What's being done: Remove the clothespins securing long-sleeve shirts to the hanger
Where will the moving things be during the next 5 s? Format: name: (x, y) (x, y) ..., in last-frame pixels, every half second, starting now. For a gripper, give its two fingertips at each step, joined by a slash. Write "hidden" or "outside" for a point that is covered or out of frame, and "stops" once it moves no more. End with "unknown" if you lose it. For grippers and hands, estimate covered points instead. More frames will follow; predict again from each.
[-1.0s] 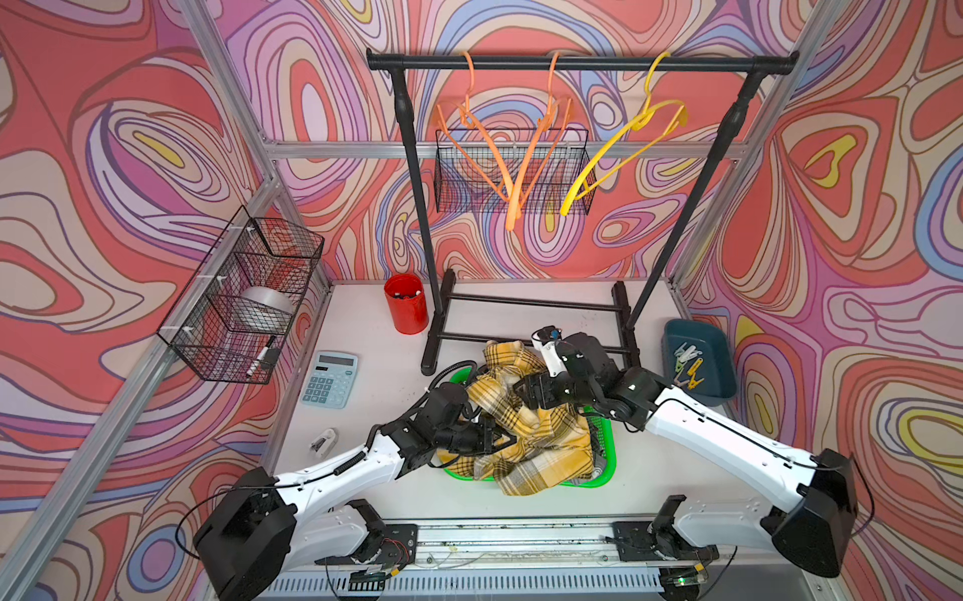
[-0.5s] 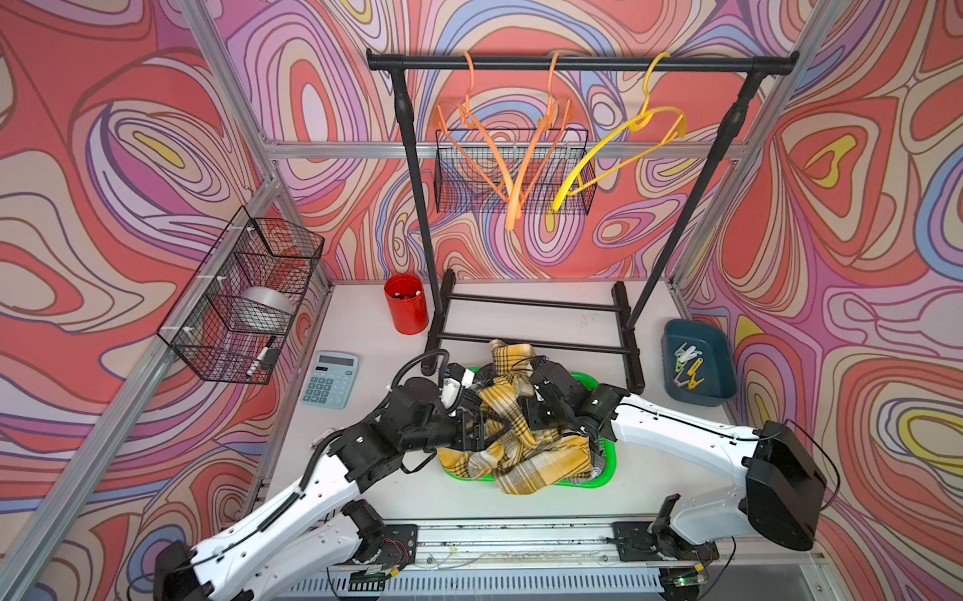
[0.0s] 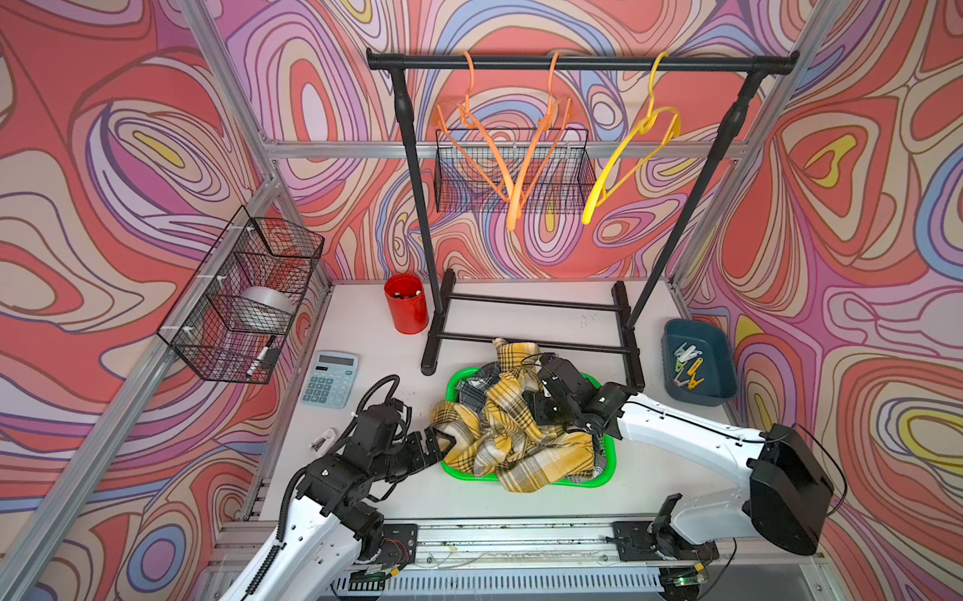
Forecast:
yellow hanger: (632, 144) (631, 147) (632, 149) (647, 150) (648, 149) (648, 148) (653, 146) (650, 146) (642, 147) stops
robot's left gripper: (424, 458)/(452, 443) (423, 456)/(439, 442) (438, 424)/(438, 423) (491, 383)/(492, 383) (519, 436)/(520, 436) (484, 425)/(517, 432) (444, 370)/(483, 388) (382, 351)/(428, 355) (350, 379)/(390, 374) (369, 377)/(406, 376) (369, 363)/(406, 361)
robot's right gripper: (518, 408)/(548, 407) (517, 408)/(547, 406) (517, 408)/(547, 406) (517, 407)/(547, 405) (538, 392)/(574, 390) (558, 353)/(596, 351) (576, 330)/(613, 331) (617, 337)/(656, 344) (607, 360)/(643, 363) (605, 351)/(639, 352) (605, 348)/(640, 349)

